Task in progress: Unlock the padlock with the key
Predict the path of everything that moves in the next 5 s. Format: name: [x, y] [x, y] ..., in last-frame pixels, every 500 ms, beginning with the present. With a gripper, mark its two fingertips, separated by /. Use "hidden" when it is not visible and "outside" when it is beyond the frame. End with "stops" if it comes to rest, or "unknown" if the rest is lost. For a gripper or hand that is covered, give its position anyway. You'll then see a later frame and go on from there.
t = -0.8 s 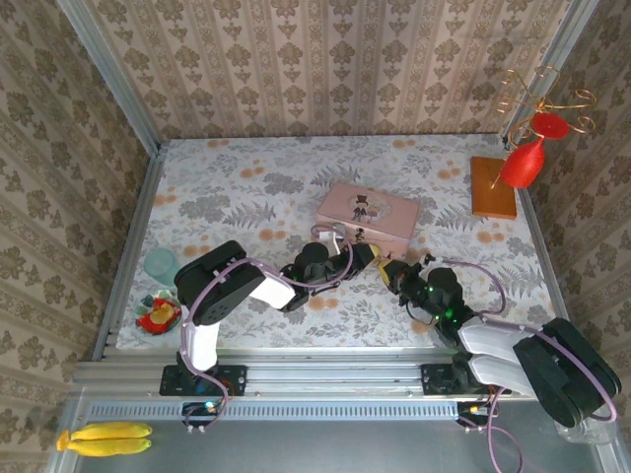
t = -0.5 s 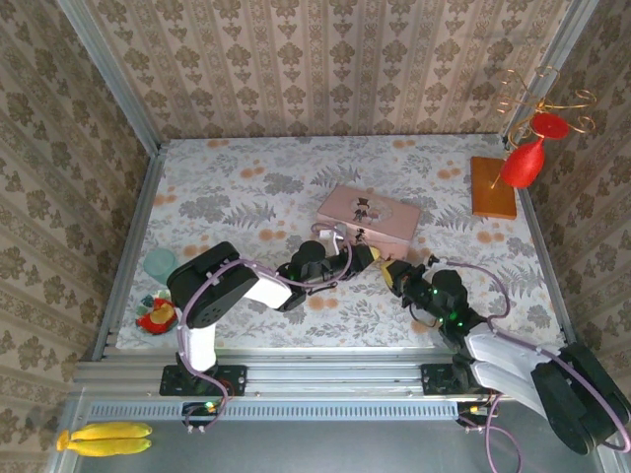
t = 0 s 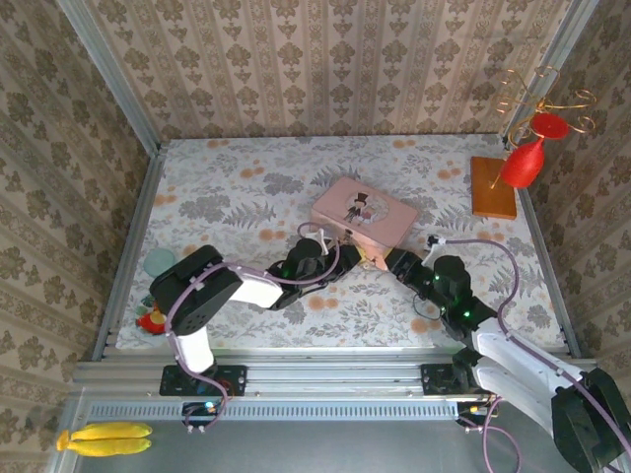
pink tin box: [363, 219] [363, 221] [365, 222] [367, 215] [368, 207] [368, 207] [367, 208] [370, 208] [374, 208] stops
brass padlock: [363, 256] [355, 261] [351, 264] [356, 261] [361, 256] [361, 256] [362, 256] [365, 256] [370, 255] [374, 253] [375, 253]
small key: [370, 266] [362, 273] [358, 277] [359, 274] [361, 270] [361, 270] [362, 269] [364, 269] [367, 268] [371, 267] [373, 265]
robot's left gripper: [358, 256]/[362, 253] [347, 244]/[347, 244] [320, 256]/[331, 255] [296, 218]/[314, 220] [308, 210]/[326, 213] [310, 209]/[327, 211] [307, 204]/[325, 205] [312, 207]/[330, 209] [327, 219]/[344, 223] [322, 222]/[339, 224] [316, 208]/[334, 210]
robot's right gripper: [385, 252]/[391, 257] [371, 269]/[382, 263] [365, 279]/[377, 274] [375, 256]/[389, 258] [365, 244]/[376, 245] [358, 253]/[367, 254] [363, 255]/[364, 255] [370, 253]/[371, 253] [376, 252]/[377, 252] [379, 254]/[387, 257] [376, 255]/[383, 257]

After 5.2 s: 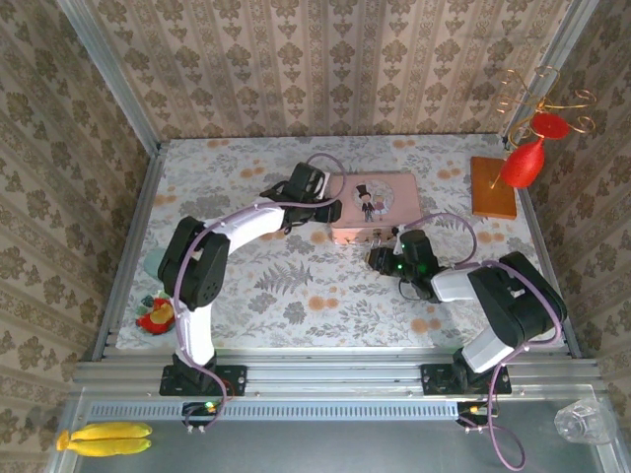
brass padlock: [375, 252] [377, 249] [380, 247] [385, 242] [392, 236] [399, 237] [402, 249] [395, 268] [389, 277] stops
small key: [374, 265] [374, 261] [375, 258] hidden hidden hidden [394, 262] [390, 279] [390, 290] stops
robot's left gripper: [320, 208]/[337, 210] [319, 208]/[334, 210] [325, 212]/[340, 214] [329, 215]/[345, 217] [328, 214]/[343, 216] [326, 215]/[342, 217] [303, 230]/[323, 233] [278, 243]/[299, 250] [250, 231]/[284, 241] [198, 221]/[235, 224] [191, 219]/[225, 222]
robot's right gripper: [371, 256]/[380, 257] [372, 253]/[372, 253] [383, 251]/[383, 251] [385, 242]/[385, 242] [392, 235]/[392, 236] [406, 230]/[406, 230] [407, 236]/[407, 237] [392, 273]/[393, 274] [401, 260]/[411, 263] [427, 233]/[458, 234] [423, 224]/[457, 222]

